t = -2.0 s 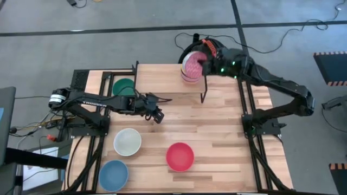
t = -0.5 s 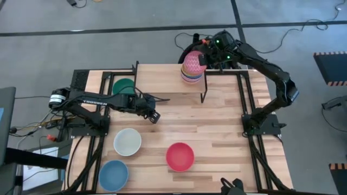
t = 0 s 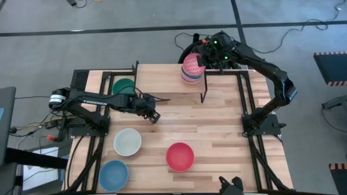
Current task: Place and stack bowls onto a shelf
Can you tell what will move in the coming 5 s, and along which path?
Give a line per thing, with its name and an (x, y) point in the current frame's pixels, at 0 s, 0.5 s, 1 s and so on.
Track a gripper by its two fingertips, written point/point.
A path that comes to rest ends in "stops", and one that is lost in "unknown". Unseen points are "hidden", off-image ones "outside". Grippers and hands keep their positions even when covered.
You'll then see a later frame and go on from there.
robot's left gripper: (153, 110)/(155, 112) (153, 110)/(156, 113) (153, 107)/(156, 109) (161, 96)/(164, 98) (168, 92)/(171, 94) (169, 90)/(172, 92) (169, 90)/(172, 92) (169, 90)/(172, 92) (169, 91)/(172, 93) stops

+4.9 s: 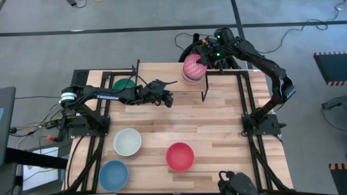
robot's left gripper: (168, 92)/(171, 94) (168, 93)/(171, 95) (168, 93)/(171, 95) (168, 94)/(171, 96) (169, 94)/(171, 96) (169, 94)/(171, 96) (168, 94)/(171, 96) (168, 94)/(171, 96) (180, 78)/(182, 80) (196, 78)/(196, 79) (193, 78)/(193, 79)
robot's right gripper: (196, 62)/(198, 62) (195, 60)/(197, 58) (193, 62)/(194, 60) (192, 64)/(193, 62) (190, 66)/(191, 63) (190, 66)/(191, 63) (190, 61)/(192, 57) (190, 58)/(192, 55) (198, 57)/(200, 54) (198, 58)/(199, 56) (198, 59)/(200, 57)

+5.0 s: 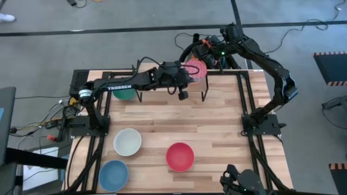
robot's left gripper: (193, 78)/(193, 79) (190, 78)/(191, 79) (188, 77)/(188, 78) (185, 73)/(185, 74) (177, 76)/(177, 76) (177, 75)/(178, 76) (182, 78)/(183, 79) (181, 81)/(182, 81) (181, 77)/(182, 78) (182, 76)/(182, 77) (179, 73)/(179, 73)
robot's right gripper: (198, 59)/(200, 57) (197, 61)/(199, 59) (197, 61)/(198, 59) (199, 56)/(200, 54) (206, 61)/(208, 60) (205, 64)/(208, 63) (204, 66)/(206, 65) (208, 62)/(210, 61) (207, 72)/(208, 69) (202, 74)/(202, 74) (200, 72)/(200, 72)

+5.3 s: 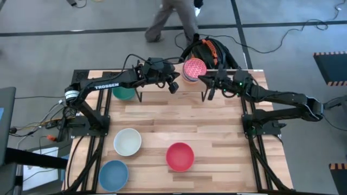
robot's left gripper: (180, 74)/(180, 74) (179, 75)/(179, 75) (179, 75)/(179, 75) (179, 75)/(179, 75) (181, 72)/(181, 72) (185, 74)/(185, 74) (185, 74)/(185, 74) (183, 75)/(183, 75) (182, 78)/(182, 78) (175, 75)/(175, 75) (159, 89)/(159, 89)
robot's right gripper: (197, 77)/(198, 76) (195, 78)/(195, 78) (195, 76)/(195, 76) (194, 76)/(194, 76) (197, 70)/(197, 70) (202, 62)/(203, 62) (202, 64)/(203, 64) (202, 63)/(203, 62) (208, 58)/(208, 58) (210, 59)/(210, 59) (200, 78)/(200, 78)

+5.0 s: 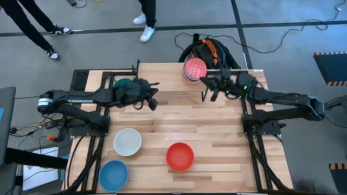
robot's left gripper: (159, 89)/(159, 89) (144, 107)/(144, 107) (145, 123)/(146, 125) (146, 129)/(148, 132) (135, 142)/(137, 145) (131, 141)/(133, 145) (138, 138)/(138, 143) (142, 136)/(142, 141) (140, 133)/(140, 137) (151, 130)/(151, 134) (156, 125)/(157, 129)
robot's right gripper: (200, 78)/(200, 78) (185, 103)/(185, 103) (173, 122)/(175, 120) (177, 132)/(179, 128) (184, 136)/(185, 131) (184, 139)/(185, 134) (187, 150)/(188, 144) (187, 154)/(189, 148) (185, 143)/(188, 138) (187, 140)/(189, 137) (188, 141)/(190, 137)

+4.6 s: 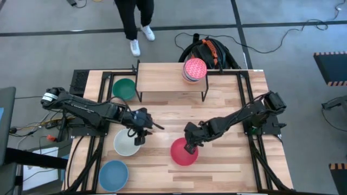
red bowl: (184, 152) (184, 152) (181, 140) (179, 127) (177, 116) (173, 108) (164, 96) (155, 83) (154, 73) stops
robot's left gripper: (153, 129)/(153, 134) (157, 125)/(157, 129) (165, 125)/(165, 129) (170, 113)/(171, 119) (171, 102)/(172, 106) (170, 98)/(170, 98) (156, 82)/(156, 82) (146, 75)/(146, 75) (145, 64)/(145, 64) (147, 64)/(148, 65) (143, 57)/(147, 60)
robot's right gripper: (188, 142)/(190, 139) (188, 142)/(190, 138) (186, 135)/(187, 135) (185, 116)/(185, 116) (183, 104)/(183, 103) (183, 100)/(184, 98) (186, 78)/(188, 74) (189, 85)/(190, 81) (187, 81)/(190, 78) (185, 84)/(187, 81) (177, 92)/(180, 89)

